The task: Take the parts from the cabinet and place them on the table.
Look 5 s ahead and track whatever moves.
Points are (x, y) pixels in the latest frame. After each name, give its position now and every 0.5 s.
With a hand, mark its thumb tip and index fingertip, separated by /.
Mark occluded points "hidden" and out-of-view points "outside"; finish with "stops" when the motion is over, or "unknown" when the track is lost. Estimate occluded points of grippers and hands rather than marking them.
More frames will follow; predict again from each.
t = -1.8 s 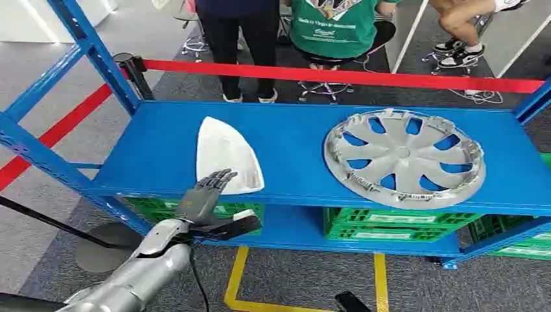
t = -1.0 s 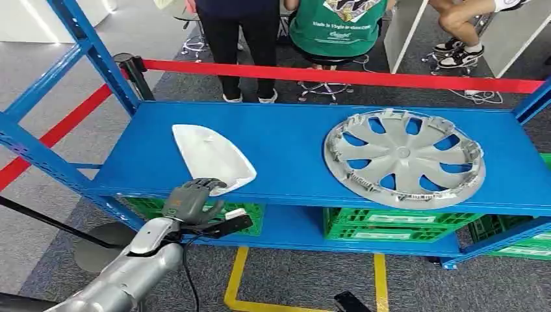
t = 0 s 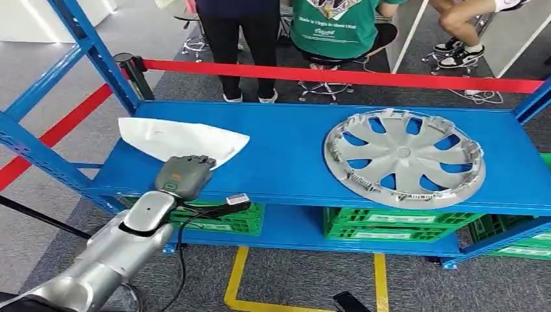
white curved plastic cover: (183, 142) (190, 122) (189, 117) (191, 114) (200, 110) (201, 109) (194, 119) (190, 127) (181, 132) (162, 138) (155, 139)
left robot hand: (210, 170)/(215, 162) (219, 156)/(225, 148) (221, 153)/(226, 145) (224, 150)/(229, 143) (231, 149)/(236, 142) (231, 149)/(237, 142) (225, 156)/(231, 148) (222, 162)/(227, 155) (213, 167)/(217, 160) (194, 172)/(199, 165) (187, 175)/(192, 168)

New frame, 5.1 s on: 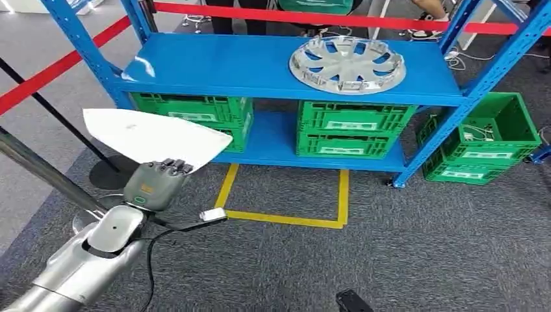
white curved plastic cover: (155, 139) (151, 141) (145, 140) (139, 138) (136, 137) (134, 138) (136, 138) (137, 138) (138, 134) (141, 125) (136, 114)
left robot hand: (187, 175)/(192, 168) (183, 176)/(188, 170) (178, 175)/(184, 168) (173, 173)/(178, 166) (171, 171)/(176, 164) (169, 171)/(174, 164) (169, 170)/(174, 163) (170, 170)/(175, 162) (170, 165)/(173, 156) (167, 152)/(168, 143) (161, 140)/(161, 131)
bystander's hand: outside outside outside outside outside outside outside (111, 103)/(104, 105) (166, 89)/(160, 90) (221, 80)/(215, 80) (299, 79)/(294, 78)

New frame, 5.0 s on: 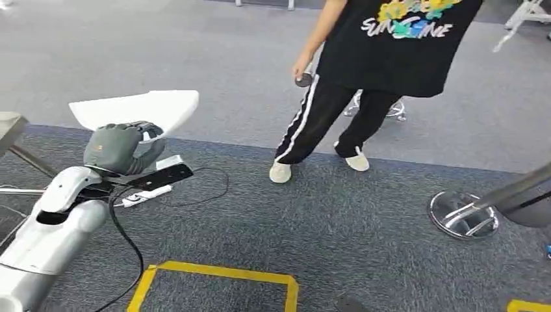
white curved plastic cover: (136, 114) (143, 122) (144, 122) (144, 123) (145, 123) (147, 125) (144, 122) (145, 122) (148, 122) (177, 120) (207, 122)
left robot hand: (161, 140)/(161, 131) (165, 147)/(165, 137) (165, 147)/(165, 138) (165, 148)/(165, 138) (166, 148)/(166, 139) (168, 150)/(167, 140) (165, 147)/(165, 137) (168, 146)/(167, 136) (171, 146)/(170, 136) (194, 152)/(196, 142) (218, 161)/(223, 152)
bystander's hand: (299, 79)/(294, 78) (348, 84)/(343, 84) (406, 99)/(400, 98) (464, 114)/(458, 112) (525, 134)/(520, 131) outside outside outside outside outside outside

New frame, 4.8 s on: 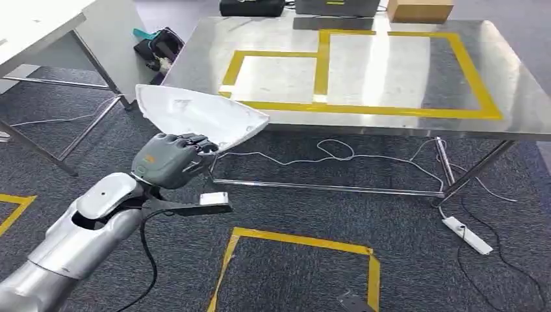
white curved plastic cover: (199, 118) (219, 128) (239, 137) (249, 142) (253, 145) (253, 147) (250, 149) (245, 153) stops
left robot hand: (212, 157)/(217, 147) (227, 167)/(233, 158) (243, 177)/(249, 168) (250, 183)/(257, 174) (253, 186)/(260, 177) (253, 187)/(260, 179) (250, 189)/(257, 180) (246, 192)/(253, 184) stops

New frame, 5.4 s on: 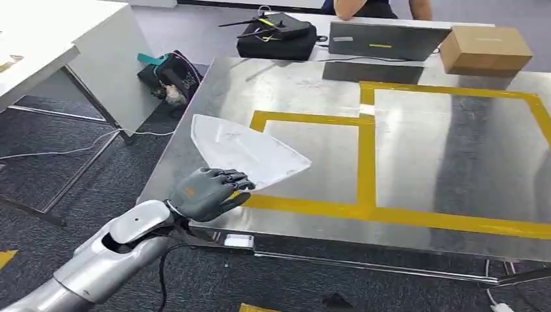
white curved plastic cover: (245, 154) (272, 166) (302, 182) (331, 196) (340, 203) (336, 197) (324, 183) (322, 177) (320, 176) (315, 178) (310, 179)
left robot hand: (249, 195)/(255, 186) (270, 208)/(277, 199) (295, 224)/(303, 215) (322, 239)/(332, 231) (332, 243)/(343, 236) (332, 236)/(342, 228) (325, 221)/(336, 212) (315, 218)/(337, 195) (314, 221)/(340, 185) (323, 227)/(342, 186) (332, 232)/(344, 186)

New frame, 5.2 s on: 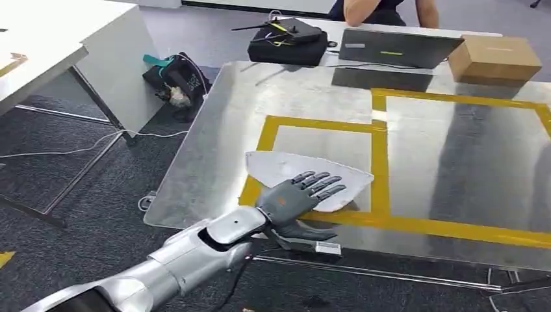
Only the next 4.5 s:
white curved plastic cover: (308, 179) (305, 160) (301, 140) (282, 116) (284, 101) (287, 87) (288, 72) (281, 65) (291, 64) (312, 62)
left robot hand: (336, 234)/(345, 186) (335, 231)/(343, 184) (334, 227)/(341, 181) (330, 225)/(335, 179) (332, 226)/(336, 180) (324, 226)/(324, 181) (269, 235)/(265, 199) (199, 257)/(194, 235) outside outside

